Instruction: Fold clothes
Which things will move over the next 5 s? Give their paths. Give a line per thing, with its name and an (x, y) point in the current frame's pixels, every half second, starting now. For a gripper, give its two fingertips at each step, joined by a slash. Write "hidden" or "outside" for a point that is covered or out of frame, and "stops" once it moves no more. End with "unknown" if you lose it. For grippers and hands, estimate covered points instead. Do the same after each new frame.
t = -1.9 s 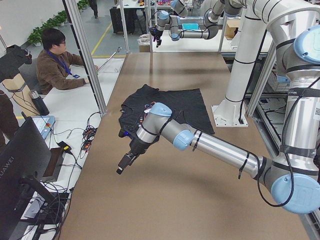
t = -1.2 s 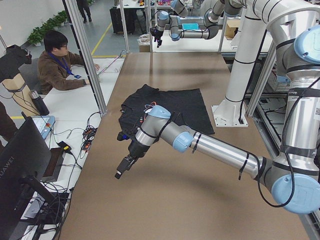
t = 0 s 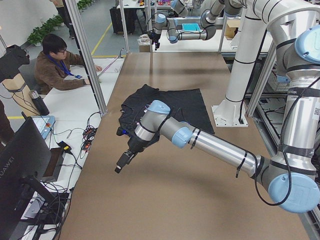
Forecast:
left gripper: (117, 173)/(118, 171) (117, 167)/(118, 165) (117, 161)/(118, 159) (117, 155)/(118, 153) (117, 149)/(118, 147) (117, 143)/(118, 141) (118, 138)/(119, 136) stops
right gripper: (155, 50)/(157, 49) (152, 52)/(153, 51) (148, 54)/(150, 54) (146, 61)/(148, 60) (144, 67)/(146, 66) (142, 73)/(144, 72) (144, 80)/(145, 79) (144, 84)/(146, 83) stops

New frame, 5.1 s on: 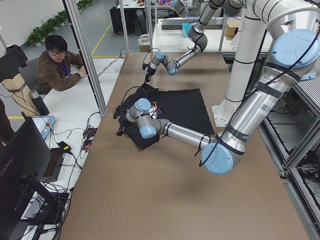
left gripper: (118, 136)/(119, 134) (118, 136)/(119, 134) (117, 137)/(118, 135) (117, 137)/(118, 135) (122, 137)/(123, 134) (128, 136)/(129, 133) (132, 138)/(133, 136) (135, 145)/(137, 142) (138, 151)/(140, 148) (142, 152)/(144, 149) (145, 149)/(146, 147)
right gripper: (145, 83)/(146, 83) (140, 85)/(141, 85) (139, 90)/(141, 90) (139, 95)/(141, 95) (138, 89)/(139, 89) (136, 82)/(137, 81) (136, 78)/(137, 77) (137, 77)/(138, 76) (138, 75)/(139, 75) stops

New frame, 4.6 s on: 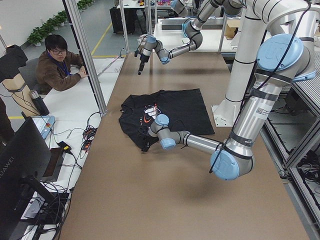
left gripper: (143, 151)/(145, 149) (146, 147)/(146, 146) (148, 142)/(148, 141) (148, 127)/(149, 126) (148, 111)/(149, 111) (149, 110)/(151, 109) (150, 109)/(153, 107) (155, 106)/(158, 105) (170, 112)/(175, 110) (184, 117)/(189, 115) (189, 119)/(195, 117)
right gripper: (138, 75)/(140, 74) (140, 75)/(141, 74) (141, 74)/(142, 74) (141, 74)/(143, 74) (142, 74)/(143, 74) (142, 74)/(144, 73) (143, 73)/(144, 73) (151, 70)/(152, 69) (165, 67)/(167, 67) (178, 67)/(180, 66) (184, 75)/(186, 74)

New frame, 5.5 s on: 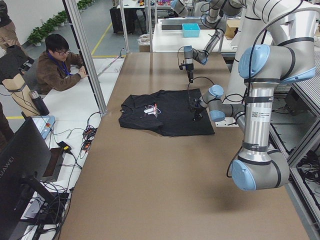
left gripper: (194, 121)/(200, 119) (194, 121)/(200, 119) (194, 121)/(200, 119) (194, 121)/(200, 119) (195, 121)/(200, 119) (196, 122)/(201, 120) (197, 123)/(202, 121) (200, 126)/(206, 124) (207, 132)/(213, 129) (210, 134)/(215, 133) (212, 136)/(216, 134)
right gripper: (190, 83)/(193, 82) (192, 86)/(194, 85) (194, 88)/(196, 87) (195, 91)/(198, 90) (196, 90)/(198, 90) (196, 89)/(198, 89) stops

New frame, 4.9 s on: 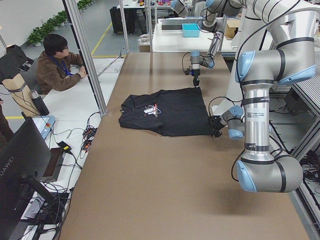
black T-shirt: (169, 112) (169, 112) (169, 112) (171, 110) (175, 107) (179, 107) (180, 107) (174, 108) (170, 108) (167, 108) (165, 109)
left gripper: (212, 136)/(217, 135) (211, 132)/(215, 131) (210, 128)/(212, 127) (210, 121)/(211, 121) (209, 112)/(210, 112) (209, 108)/(210, 108) (205, 106)/(206, 105) (189, 106)/(190, 105) (175, 108)/(177, 108) (162, 111)/(163, 111) (155, 113)/(157, 112)
right gripper: (196, 88)/(198, 88) (196, 87)/(198, 87) (196, 87)/(198, 87) (200, 82)/(201, 82) (205, 74)/(207, 74) (204, 71)/(205, 70) (197, 70)/(199, 69) (186, 70)/(187, 70) (177, 72)/(178, 72) (168, 74)/(169, 74) (164, 75)/(165, 75)

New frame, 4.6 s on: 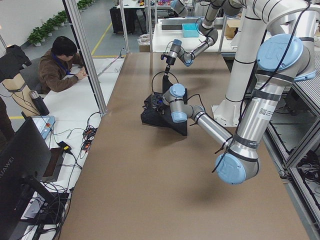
black T-shirt: (166, 109) (165, 109) (164, 109) (162, 110) (162, 112) stops
left gripper: (158, 112)/(159, 112) (154, 113)/(155, 113) (150, 115)/(151, 114) (146, 116)/(148, 116) (146, 118)/(150, 117) (146, 119)/(151, 117) (146, 118)/(151, 116) (146, 118)/(151, 116) (146, 119)/(151, 117) (146, 121)/(151, 119) (146, 122)/(151, 121)
right gripper: (166, 74)/(166, 74) (163, 75)/(164, 75) (161, 76)/(162, 76) (158, 77)/(160, 77) (157, 77)/(160, 77) (160, 79)/(164, 79) (168, 82)/(172, 82) (173, 86)/(177, 86) (179, 90)/(183, 90) (181, 91)/(184, 91) (182, 91)/(184, 91)

